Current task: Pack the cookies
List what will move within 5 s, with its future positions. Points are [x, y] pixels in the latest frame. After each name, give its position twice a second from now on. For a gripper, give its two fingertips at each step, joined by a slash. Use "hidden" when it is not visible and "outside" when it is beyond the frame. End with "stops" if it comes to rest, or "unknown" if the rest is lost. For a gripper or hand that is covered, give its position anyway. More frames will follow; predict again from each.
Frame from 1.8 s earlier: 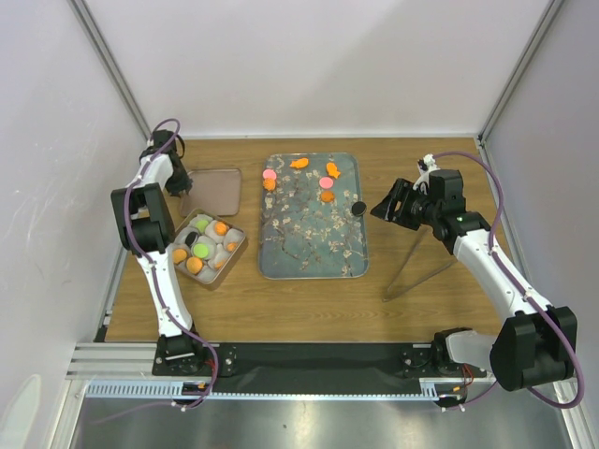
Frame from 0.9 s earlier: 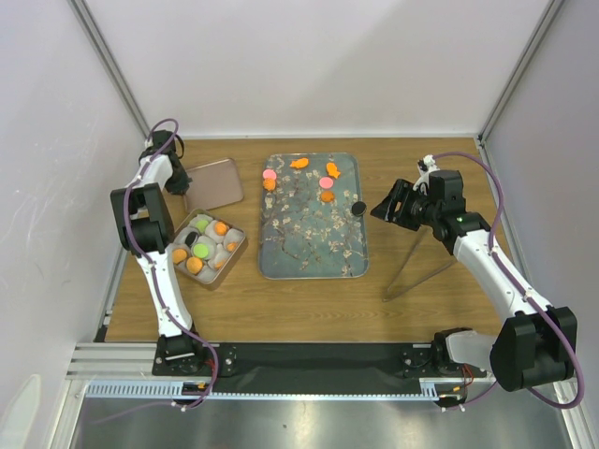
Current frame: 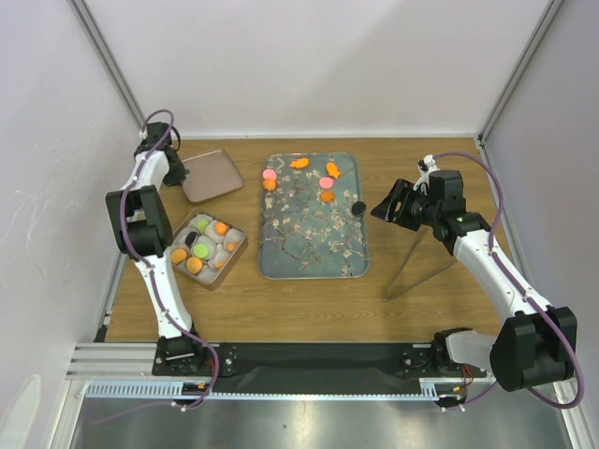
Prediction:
brown square tin lid: [211, 176] [211, 169] [214, 162] [250, 182] [272, 194] [280, 196] [284, 196] [288, 190] [292, 182] [295, 175] [293, 176]
robot's left gripper: [181, 184]/[181, 184] [179, 176]/[179, 176] [185, 173]/[185, 173] [217, 189]/[217, 189] [238, 201]/[238, 201] [249, 203]/[249, 203] [249, 201]/[251, 201] [229, 194]/[250, 194] [274, 205]/[299, 223] [288, 200]/[307, 222] [285, 191]/[301, 210]
robot's right gripper: [373, 212]/[388, 217] [373, 212]/[388, 217] [364, 213]/[383, 219] [326, 200]/[348, 202] [304, 193]/[323, 196] [294, 189]/[305, 193] [298, 187]/[299, 188] [303, 179]/[304, 180] [307, 165]/[309, 166] [308, 167]/[310, 169] [305, 170]/[307, 171]

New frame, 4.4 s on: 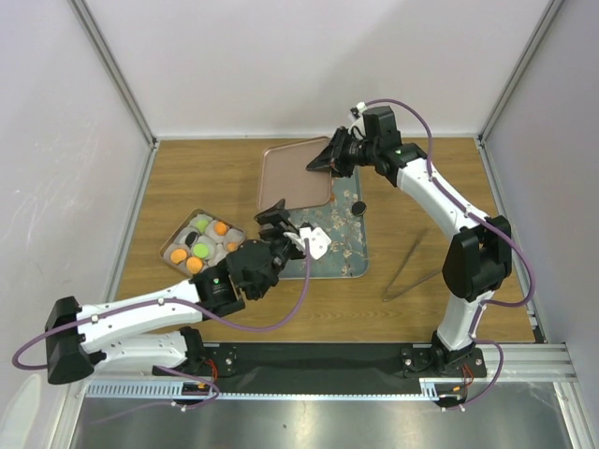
brown square tin lid: [296, 175] [293, 176] [291, 175] [288, 173] [290, 171] [283, 171] [235, 187] [226, 212] [210, 216] [203, 224] [203, 224]
robot's left gripper: [285, 200]/[306, 222] [288, 195]/[304, 215] [289, 186]/[302, 203] [295, 189]/[299, 196] [299, 186]/[301, 188] [292, 183]/[295, 185] [226, 184]/[228, 184] [210, 217]/[211, 215] [190, 219]/[190, 218] [185, 227]/[185, 226] [184, 228]/[184, 226]
robot's right gripper: [308, 168]/[310, 169] [306, 169]/[307, 171] [303, 168]/[305, 170] [302, 166]/[304, 168] [299, 162]/[306, 168] [306, 143]/[325, 158] [312, 132]/[332, 141] [268, 176]/[287, 177] [244, 187]/[260, 185] [228, 202]/[245, 201] [221, 213]/[237, 211]

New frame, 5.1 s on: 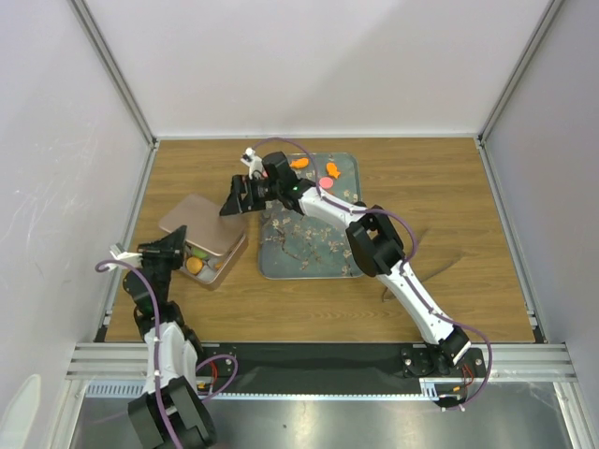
robot's left gripper: [183, 228]/[183, 227] [185, 232]/[185, 230] [185, 234]/[185, 232] [184, 234]/[184, 232] [185, 238]/[184, 234] [186, 245]/[186, 237] [183, 252]/[184, 241] [178, 257]/[179, 244] [167, 260]/[170, 243] [159, 271]/[165, 251] [171, 271]/[177, 251]
robot's right gripper: [221, 215]/[237, 212] [221, 218]/[236, 215] [221, 219]/[235, 217] [222, 222]/[237, 220] [220, 225]/[235, 223] [220, 226]/[235, 224] [221, 227]/[235, 224] [220, 228]/[235, 225] stops

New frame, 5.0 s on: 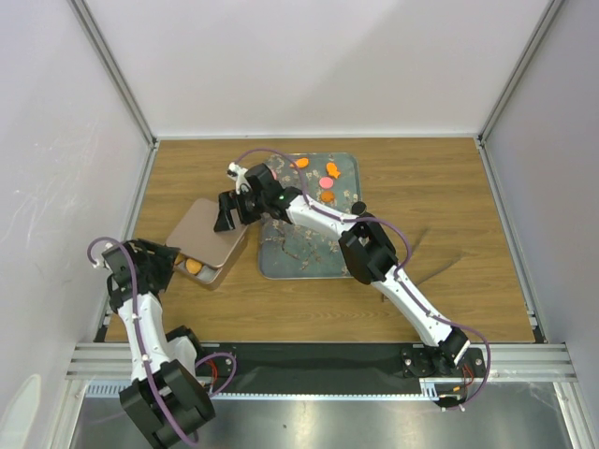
robot's right gripper: [216, 231]/[234, 224] [213, 235]/[232, 227] [211, 239]/[230, 228] [210, 240]/[230, 228] [210, 241]/[229, 227] [209, 242]/[228, 227] [208, 243]/[227, 226] [209, 244]/[228, 226] [209, 244]/[228, 226] [213, 243]/[231, 227] [216, 234]/[235, 223]

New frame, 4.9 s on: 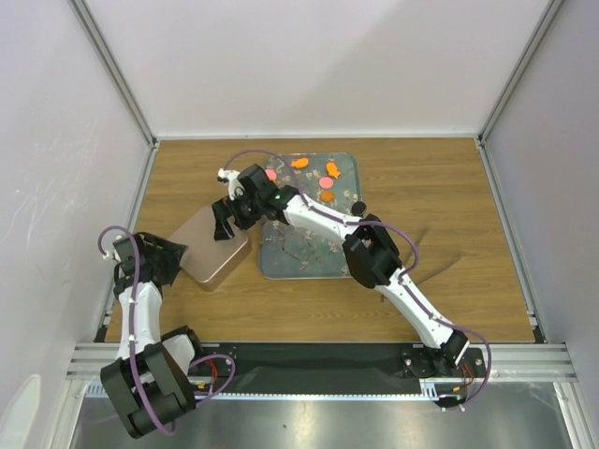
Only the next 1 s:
robot's left gripper: [178, 268]/[185, 248] [158, 251]/[168, 231] [186, 205]/[206, 194]
robot's right gripper: [216, 239]/[235, 226] [216, 212]/[235, 201] [250, 184]/[275, 175]

